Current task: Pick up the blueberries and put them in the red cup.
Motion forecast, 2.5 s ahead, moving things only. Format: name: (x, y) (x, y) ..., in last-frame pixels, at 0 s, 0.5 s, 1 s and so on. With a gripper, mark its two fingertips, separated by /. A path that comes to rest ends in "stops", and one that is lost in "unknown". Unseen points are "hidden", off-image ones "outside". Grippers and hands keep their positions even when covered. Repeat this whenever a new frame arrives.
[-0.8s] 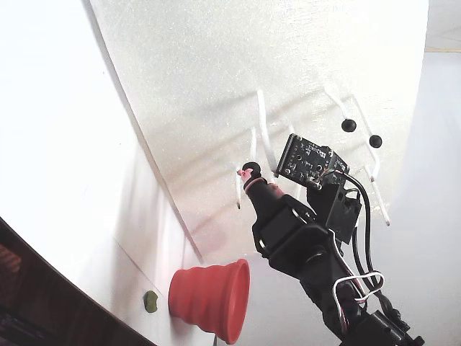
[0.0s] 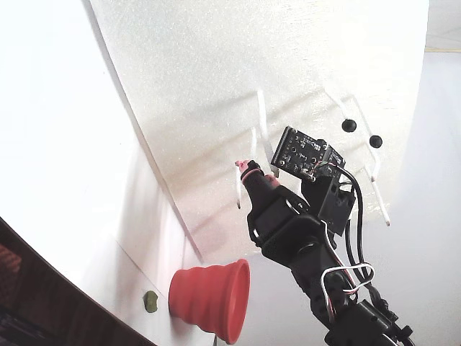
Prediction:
black gripper with pink tips: (239, 164)/(268, 177) (239, 161)/(267, 175) (238, 158)/(265, 172) (237, 158)/(263, 172) (231, 166)/(257, 178) (225, 174)/(252, 185)

